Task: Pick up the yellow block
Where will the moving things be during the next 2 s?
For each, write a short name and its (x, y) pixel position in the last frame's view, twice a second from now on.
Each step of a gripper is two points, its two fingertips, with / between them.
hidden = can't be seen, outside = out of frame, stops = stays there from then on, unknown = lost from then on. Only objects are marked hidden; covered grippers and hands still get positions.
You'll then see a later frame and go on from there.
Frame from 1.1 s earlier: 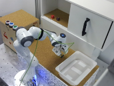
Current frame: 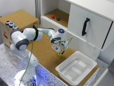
gripper: (63, 48)/(58, 45) (63, 49)/(58, 46) (65, 53)/(59, 51) stops

